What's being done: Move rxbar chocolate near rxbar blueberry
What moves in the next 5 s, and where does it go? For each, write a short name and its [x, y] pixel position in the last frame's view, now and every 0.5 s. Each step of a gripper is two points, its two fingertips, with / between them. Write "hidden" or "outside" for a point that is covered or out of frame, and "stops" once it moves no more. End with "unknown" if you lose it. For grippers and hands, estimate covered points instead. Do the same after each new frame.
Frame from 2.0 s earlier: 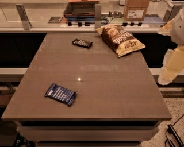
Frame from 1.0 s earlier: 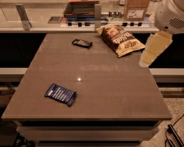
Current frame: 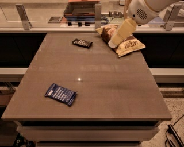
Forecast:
robot gripper: [112, 45]/[127, 12] [102, 44]/[119, 16] [92, 42]/[110, 19] [91, 41]/[108, 19] [89, 39]/[106, 19] [87, 38]/[103, 20] [82, 39]/[97, 23] [80, 42]/[94, 25] [79, 45]/[91, 28] [77, 47]/[88, 30] [77, 48]/[88, 31]

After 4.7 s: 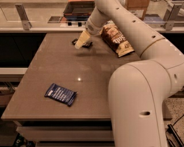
robot gripper: [77, 47]/[88, 30] [77, 48]/[88, 31] [77, 49]/[88, 32] [77, 50]/[87, 33] [78, 51]/[87, 35] [79, 49]/[85, 38] [81, 48]/[84, 40] [81, 47]/[83, 41] [81, 47]/[83, 41] [82, 46]/[84, 40] [84, 44]/[86, 38]

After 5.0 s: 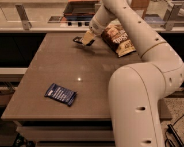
black rxbar chocolate bar: [84, 41] [83, 41] [85, 42] [88, 44] [93, 49] [94, 55] [95, 61] [95, 68] [93, 76] [92, 77] [91, 78]
robot gripper: [84, 44]/[86, 38] [83, 44]/[85, 39] [85, 45]/[87, 39] [88, 47]/[90, 41] [93, 52]/[95, 46] [94, 59]/[96, 52] [95, 65]/[97, 58] [94, 73]/[97, 65] [93, 81]/[95, 73] [92, 82]/[95, 74] [91, 84]/[94, 76]

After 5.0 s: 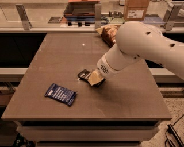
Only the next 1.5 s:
black rxbar chocolate bar: [91, 78] [90, 79] [89, 80] [88, 81]
robot gripper: [91, 84]/[94, 76] [89, 85]/[93, 77] [88, 86]/[92, 78] [87, 87]/[91, 78]

